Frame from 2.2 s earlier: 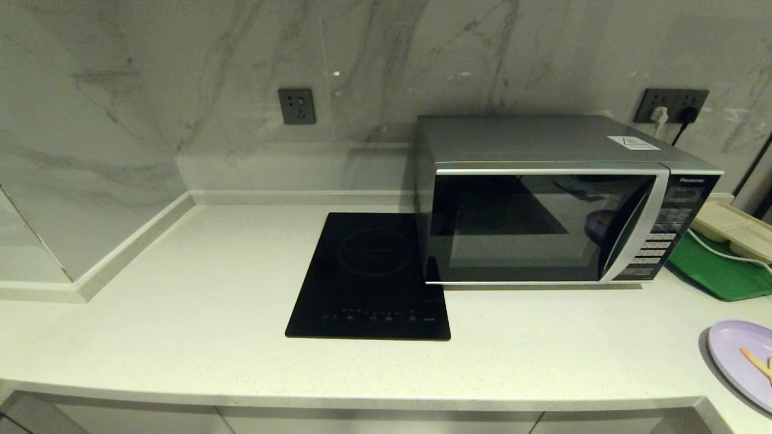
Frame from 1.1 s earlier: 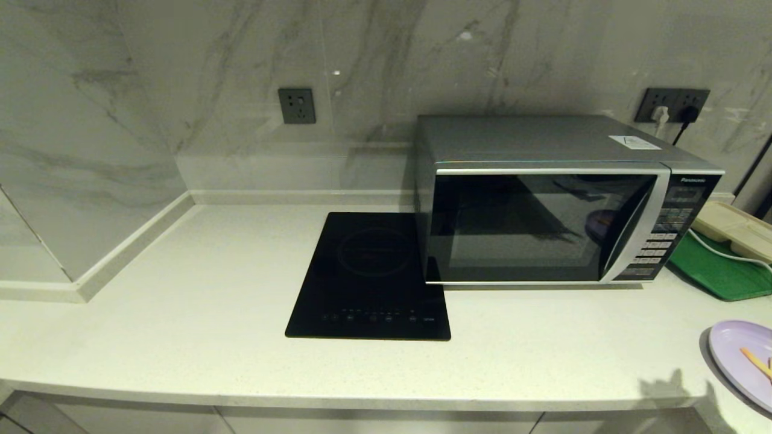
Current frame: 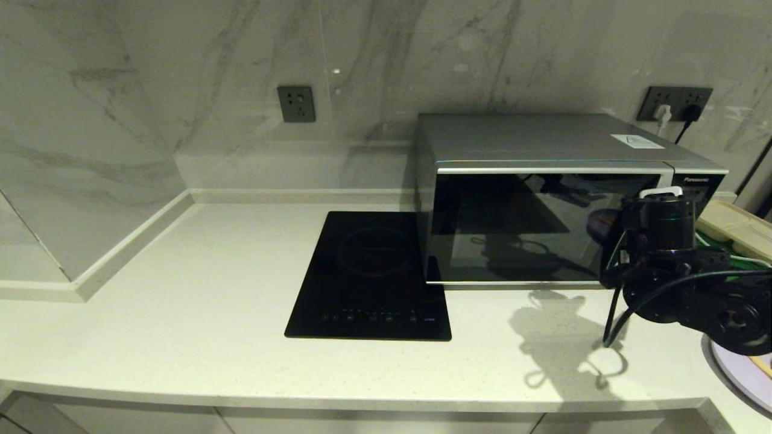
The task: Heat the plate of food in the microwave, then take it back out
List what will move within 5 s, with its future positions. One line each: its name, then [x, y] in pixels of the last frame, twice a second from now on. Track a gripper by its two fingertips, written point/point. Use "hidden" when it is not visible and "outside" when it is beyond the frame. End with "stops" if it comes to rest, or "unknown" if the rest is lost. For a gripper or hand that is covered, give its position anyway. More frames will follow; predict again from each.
microwave door: [546, 227] [546, 227] [546, 227] [550, 227] [555, 228] [557, 231] [558, 235] stops
robot's right gripper: [641, 250]/[712, 252] [624, 235]/[692, 238] [639, 237]/[707, 242] [645, 231]/[715, 239] [649, 233]/[721, 246] [655, 247]/[731, 259] [612, 258]/[684, 265] [612, 277]/[683, 274] [726, 295]/[745, 298] [656, 143]/[657, 144] [656, 140]/[657, 141]

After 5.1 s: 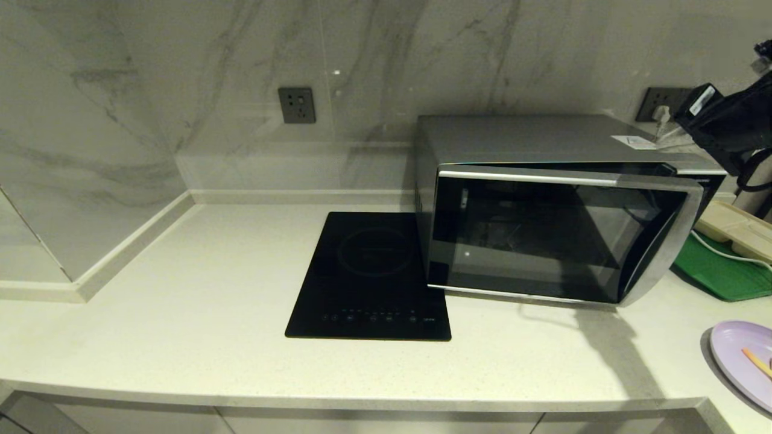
microwave door: [560, 239] [562, 239] [556, 252] [537, 285] [518, 317] [506, 331] [479, 330] [467, 329] [473, 329] [454, 328] [460, 328]
robot's right gripper: [657, 145]/[659, 146] [654, 166]/[655, 167] [650, 178]/[651, 179] [680, 210]/[682, 210] [705, 253]/[706, 254] [655, 289]/[655, 289] [576, 347]/[577, 346] [557, 366]/[558, 365] [528, 371]/[529, 369] [533, 367]/[534, 366] [685, 296]/[693, 298]

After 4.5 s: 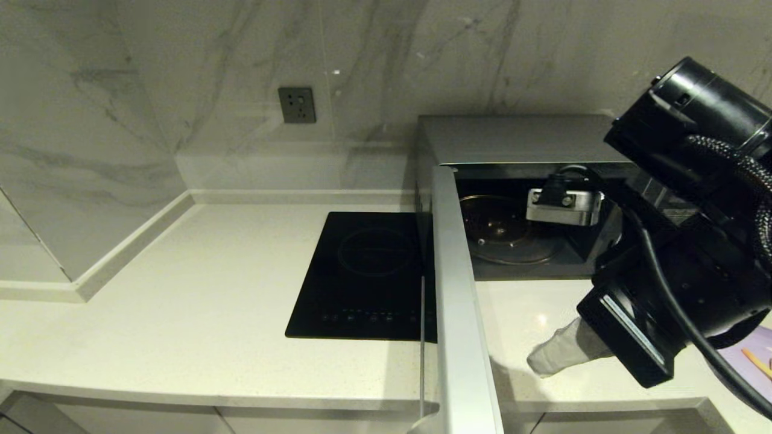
robot's right gripper: [536, 363]/[537, 362] [698, 293]/[711, 297] outside outside outside outside outside outside outside outside outside

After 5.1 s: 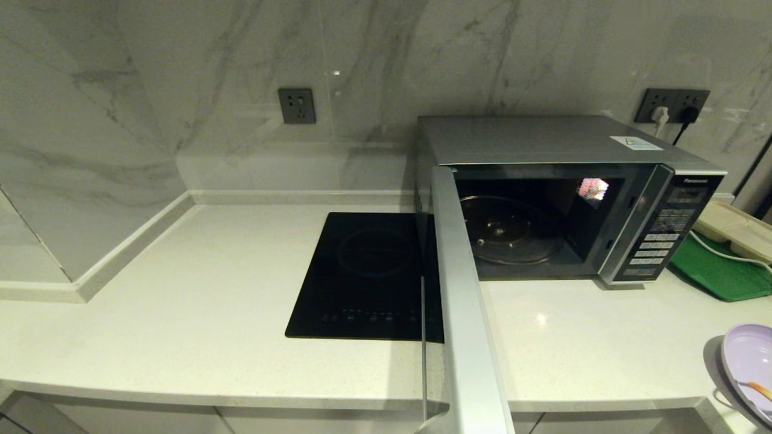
purple plate of fries: [770, 380] [757, 383] [737, 385] [712, 377] [656, 331] [594, 288] [543, 262] [518, 244] [508, 234] [500, 227] [497, 225]
robot's right gripper: outside outside outside outside [731, 372]/[733, 373] [656, 312]/[658, 313] [593, 287]/[594, 288] [565, 267]/[566, 268] [551, 256]/[552, 257] [543, 248]/[544, 249] [537, 245]/[538, 246]

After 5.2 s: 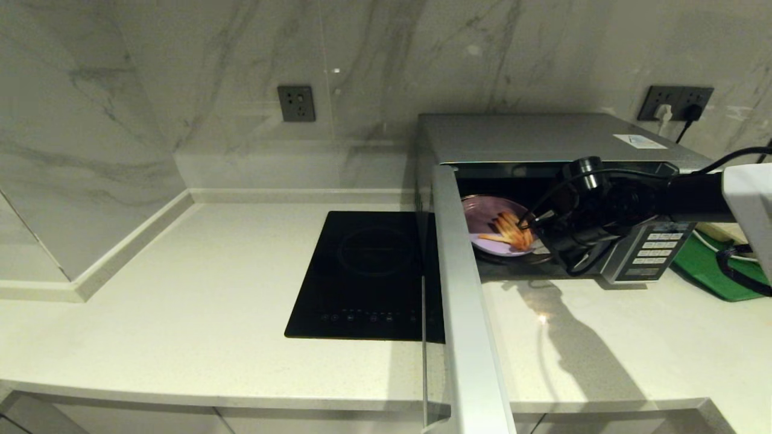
robot's right gripper: [536, 246]/[536, 247] [537, 248]/[538, 249] [536, 245]/[539, 248] [531, 225]/[550, 249] [543, 215]/[570, 248] [545, 219]/[575, 256] [544, 226]/[578, 266] [572, 218]/[597, 246] [580, 253]/[582, 254] [514, 240]/[516, 241] [459, 270]/[461, 270]

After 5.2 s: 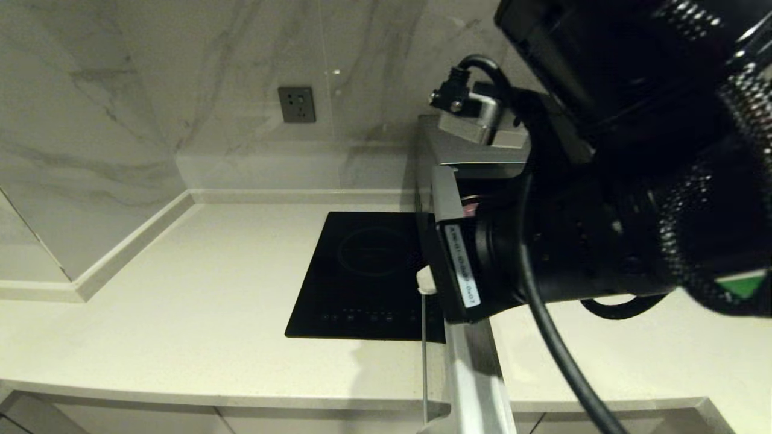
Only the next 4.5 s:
microwave door: [460, 328] [465, 328] [511, 324] [573, 304] [567, 254] [556, 235] [554, 232] stops
robot's right gripper: [427, 279]/[430, 279] [409, 303]/[411, 302] [477, 288]/[480, 287] [577, 272]/[579, 273] [636, 249]/[638, 250] [647, 212]/[649, 213] [646, 202]/[648, 203] [676, 188]/[677, 189] [679, 189]/[680, 190] [671, 185]/[672, 186]

